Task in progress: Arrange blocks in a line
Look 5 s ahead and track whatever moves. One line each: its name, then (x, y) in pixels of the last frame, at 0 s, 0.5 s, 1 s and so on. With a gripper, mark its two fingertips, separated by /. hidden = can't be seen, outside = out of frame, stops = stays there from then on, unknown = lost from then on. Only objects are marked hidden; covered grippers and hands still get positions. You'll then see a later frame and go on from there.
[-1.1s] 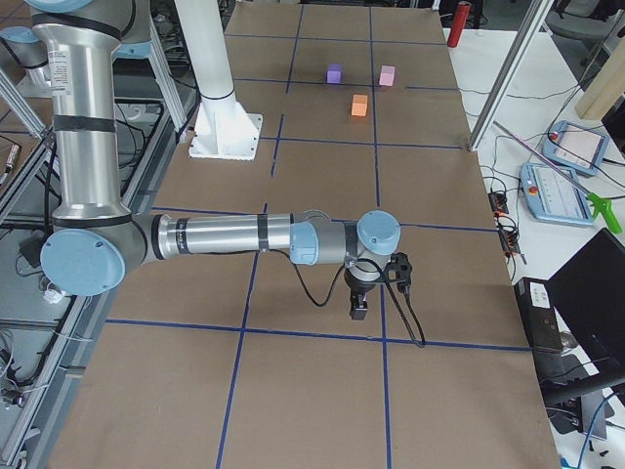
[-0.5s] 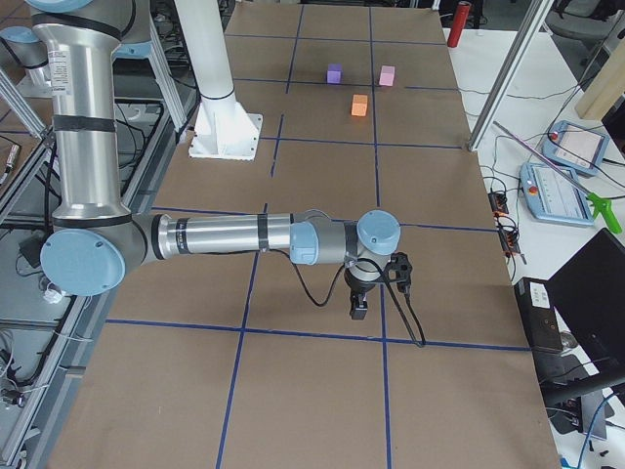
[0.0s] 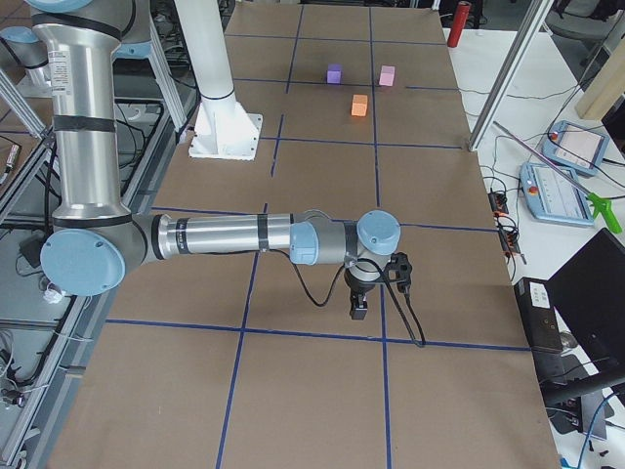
orange block: (359, 106) (359, 106) (359, 106) (359, 105) (359, 105) (359, 105) (360, 97) (362, 85) (364, 73) stops
right gripper: outside outside outside (367, 95)/(368, 85) (363, 101)/(364, 91) (359, 107)/(360, 97) (358, 102)/(360, 93) (360, 90)/(362, 81) (362, 78)/(364, 69) (362, 73)/(364, 64) (363, 63)/(365, 55)

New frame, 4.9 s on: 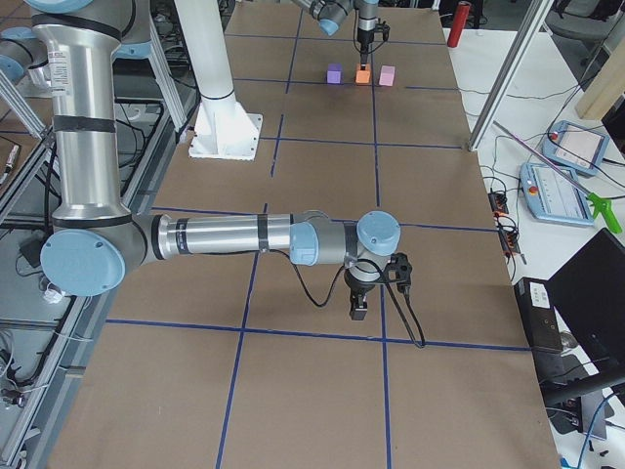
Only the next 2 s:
right gripper: (362, 70)/(364, 62) (365, 40)/(366, 32) (367, 14)/(368, 6) outside outside

